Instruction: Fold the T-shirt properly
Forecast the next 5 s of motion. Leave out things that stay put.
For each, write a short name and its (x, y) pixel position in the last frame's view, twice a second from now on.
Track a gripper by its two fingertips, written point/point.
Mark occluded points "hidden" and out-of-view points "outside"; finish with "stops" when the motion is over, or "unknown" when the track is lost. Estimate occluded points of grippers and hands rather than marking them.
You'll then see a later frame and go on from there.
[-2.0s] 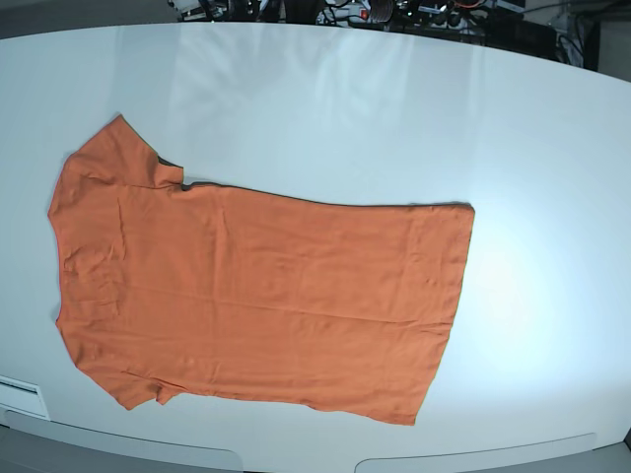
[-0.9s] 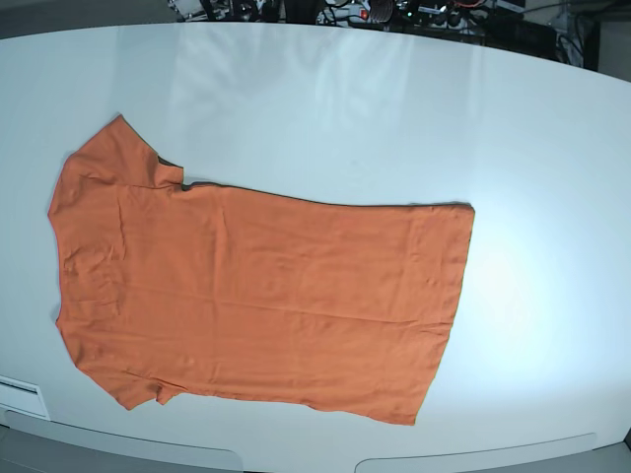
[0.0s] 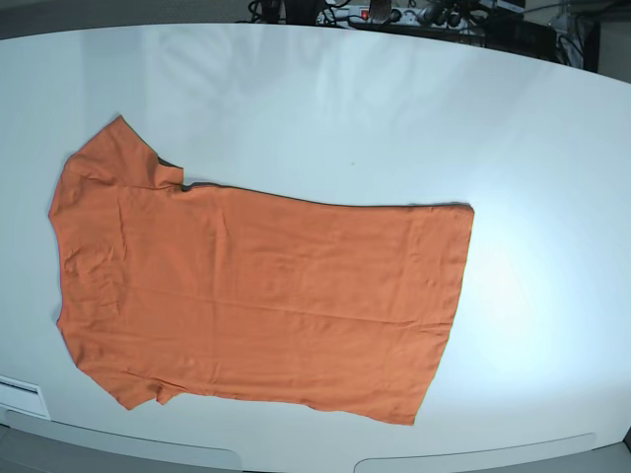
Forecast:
orange T-shirt: (245, 290) (245, 290) (245, 290) (245, 290) (245, 290) (245, 290) (245, 290) (245, 290) (247, 284) (260, 258) (253, 223)
robot's left gripper: outside (483, 43)/(482, 42) (484, 114)/(484, 113) (477, 167)/(474, 161) (457, 216)/(456, 179) (437, 218)/(443, 184) (432, 196)/(433, 194) (432, 196)/(432, 194) (432, 197)/(432, 195) (454, 164)/(455, 162) (441, 121)/(442, 119)
robot's right gripper: outside outside (112, 21)/(111, 22) (139, 128)/(137, 129) (141, 118)/(140, 119) (140, 121)/(138, 122) (141, 127)/(122, 140) (137, 118)/(111, 134) (116, 136)/(113, 137) (106, 125)/(103, 126) (95, 71)/(93, 72)

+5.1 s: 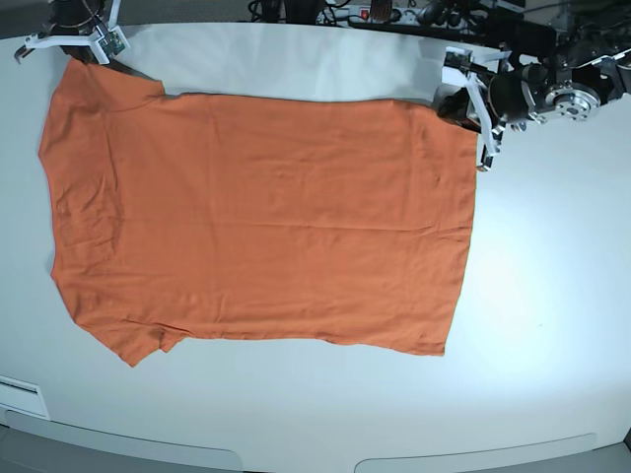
orange T-shirt: (250, 216) (254, 174) (254, 180) (251, 186) (251, 201) (251, 203) (251, 205) (251, 206) (251, 206) (250, 202) (255, 158)
robot's left gripper: (439, 120)/(439, 118) (460, 79)/(461, 77) (456, 105)/(457, 103) (423, 140)/(424, 138) (435, 185)/(434, 183) (435, 194)/(434, 192) (431, 215)/(430, 213) (445, 240)/(433, 226) (406, 186)/(406, 186) (394, 156)/(394, 155) (405, 100)/(404, 99)
robot's right gripper: (91, 61)/(89, 62) (79, 28)/(77, 30) (72, 82)/(70, 84) (82, 128)/(80, 129) (68, 134)/(66, 135) (77, 154)/(74, 155) (77, 153)/(75, 154) (87, 157)/(60, 169) (102, 142)/(100, 143) (96, 108)/(94, 109) (97, 59)/(95, 60)

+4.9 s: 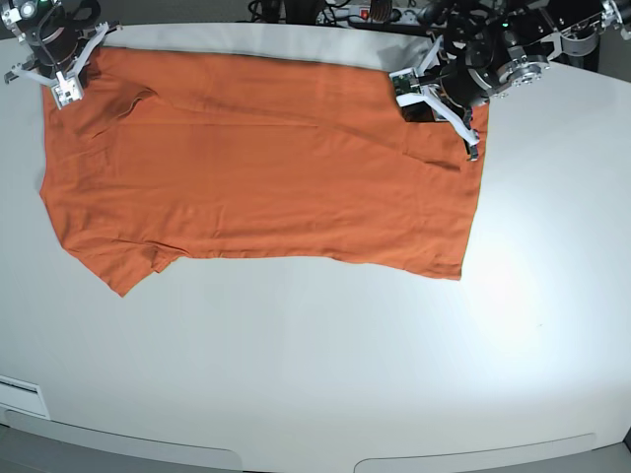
orange T-shirt: (255, 162) (255, 143) (250, 133) stops
robot's left gripper: (405, 108)/(405, 107) (405, 75)/(405, 74) (406, 89)/(406, 89) (443, 163)/(442, 163) (539, 250)/(518, 246) (483, 238)/(460, 230) (456, 231)/(433, 220) (438, 224)/(436, 223) stops
robot's right gripper: (97, 66)/(96, 66) (93, 55)/(92, 56) (85, 50)/(84, 51) (63, 99)/(62, 99) (54, 114)/(52, 114) (54, 114)/(52, 114) (54, 116)/(52, 117) (55, 117)/(53, 118) (83, 205)/(59, 212) (87, 270)/(70, 267) (115, 273)/(104, 267)

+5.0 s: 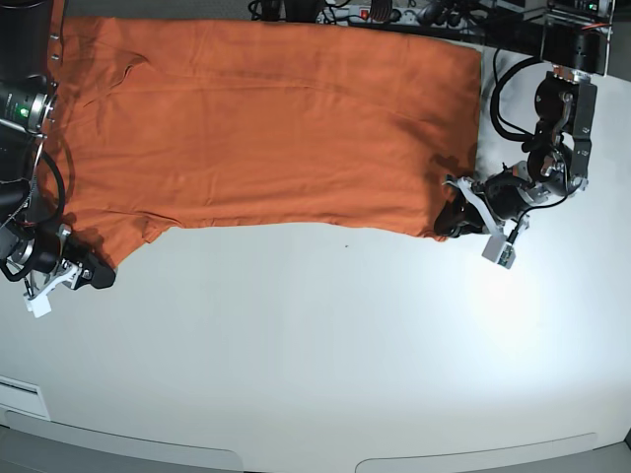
orange T-shirt: (247, 129) (247, 129) (247, 129) (249, 129) (253, 146) (256, 191) (258, 207) (258, 206) (258, 199) (259, 189) (259, 180)
robot's left gripper: (438, 224)/(436, 223) (438, 224)/(436, 223) (437, 224)/(435, 223) (438, 227)/(437, 226) (449, 265)/(447, 264) (451, 287)/(449, 286) (447, 319)/(445, 318) (441, 303)/(440, 301) (437, 293)/(436, 291) (452, 279)/(451, 277) (446, 229)/(445, 228)
robot's right gripper: (115, 273)/(104, 267) (135, 256)/(122, 254) (111, 245)/(98, 243) (107, 252)/(106, 251) (105, 276)/(104, 276) (98, 332)/(96, 332) (98, 329)/(96, 330) (105, 320)/(104, 320) (108, 277)/(107, 278) (97, 273)/(96, 274) (104, 230)/(103, 231)

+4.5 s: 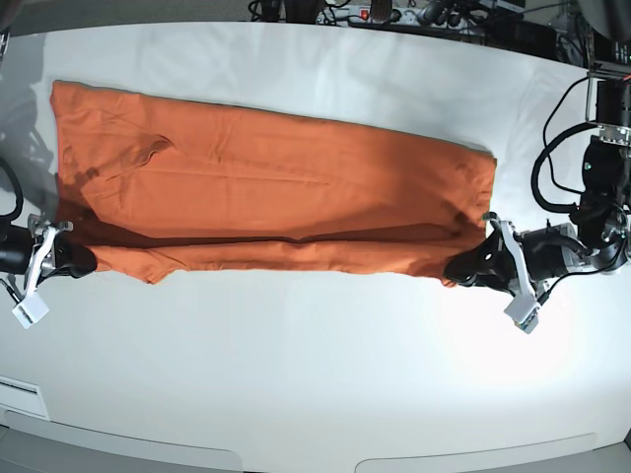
orange T-shirt: (259, 189) (259, 180) (259, 171) (260, 169) (261, 168) (263, 168) (264, 170) (243, 173) (207, 175) (193, 176) (193, 176)
robot's left gripper: (452, 279)/(451, 277) (446, 229)/(445, 228) (467, 228)/(466, 226) (468, 196)/(467, 194) (479, 215)/(461, 180) (498, 243)/(479, 215) (543, 278)/(519, 257) (527, 239)/(503, 221) (527, 228)/(502, 212) (507, 200)/(482, 191) (486, 201)/(460, 198)
robot's right gripper: (97, 273)/(96, 274) (104, 230)/(103, 231) (94, 228)/(93, 230) (103, 209)/(102, 210) (106, 234)/(104, 236) (114, 201)/(114, 202) (119, 185)/(118, 185) (100, 193)/(99, 193) (52, 194)/(51, 194) (44, 225)/(23, 223) outside

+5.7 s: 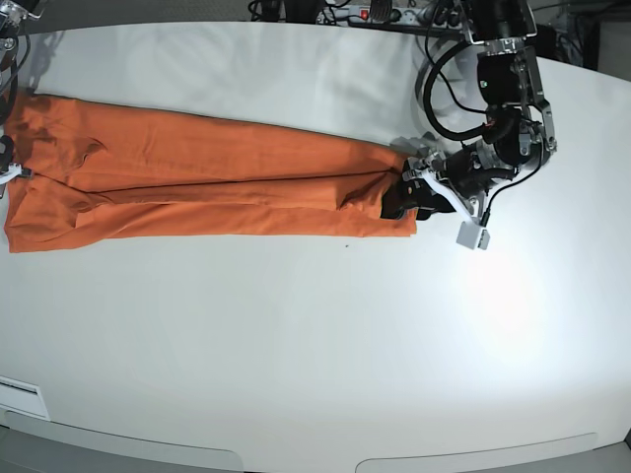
orange T-shirt: (193, 176) (193, 176) (209, 180) (224, 184) (232, 187) (222, 189) (203, 189) (183, 188) (175, 186) stops
robot's left gripper: (407, 213)/(382, 211) (406, 213)/(385, 210) (367, 204)/(365, 204) (412, 215)/(410, 215) (413, 217)/(411, 217) (385, 221)/(383, 220) (317, 226)/(316, 225) (255, 222)/(253, 220) (266, 242)/(238, 217) (250, 224)/(228, 202) (236, 215)/(236, 215)
robot's right gripper: outside outside outside (79, 208)/(77, 208) (92, 193)/(90, 193) (94, 188)/(93, 188) (95, 186)/(94, 186) (96, 184)/(95, 184) stops

